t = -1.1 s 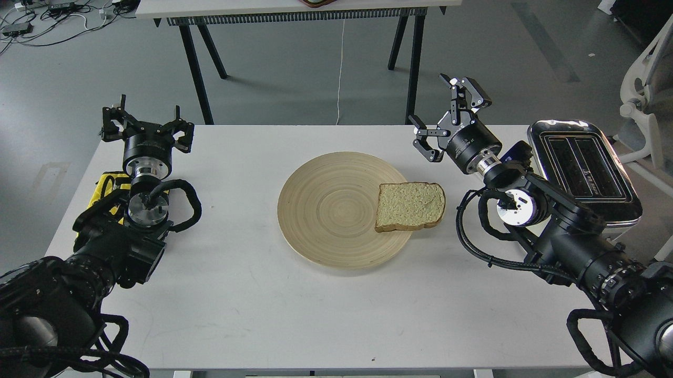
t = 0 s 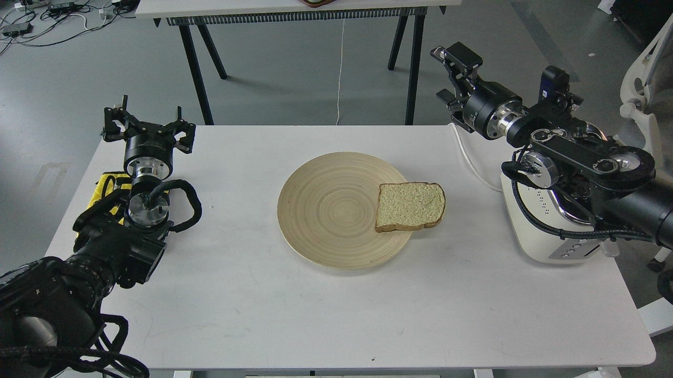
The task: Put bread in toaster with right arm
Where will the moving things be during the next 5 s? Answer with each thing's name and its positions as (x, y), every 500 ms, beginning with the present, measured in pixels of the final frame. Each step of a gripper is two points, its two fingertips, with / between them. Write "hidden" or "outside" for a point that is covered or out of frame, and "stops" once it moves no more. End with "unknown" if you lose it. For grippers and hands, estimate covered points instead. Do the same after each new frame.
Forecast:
slice of bread: (410, 206) (410, 206) (410, 206) (410, 206) (410, 206) (410, 205) (406, 201) (403, 197) (395, 183) (394, 163) (450, 108)
robot's right gripper: (450, 44)/(453, 84) (455, 113)/(468, 143) (459, 160)/(479, 186) (443, 177)/(462, 202) (438, 183)/(452, 202) (439, 186)/(448, 198) (440, 188)/(446, 195) (434, 175)/(439, 182) (425, 152)/(429, 159) (417, 135)/(420, 141) (484, 69)/(487, 76)

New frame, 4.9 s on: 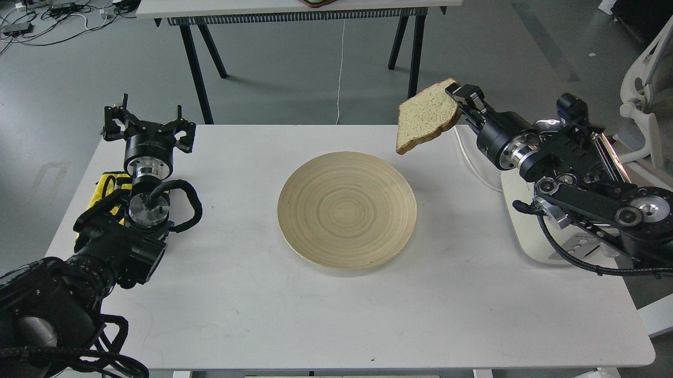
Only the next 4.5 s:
slice of bread: (428, 116) (558, 70) (630, 105) (630, 131) (610, 141) (606, 145) (582, 154) (574, 158) stops
robot's right gripper: (467, 81)/(470, 87) (605, 34)/(608, 42) outside outside (658, 107)/(665, 113) (655, 113)/(662, 118) (614, 123)/(621, 129) (590, 140)/(610, 154) (603, 124)/(633, 148) (583, 46)/(586, 87)

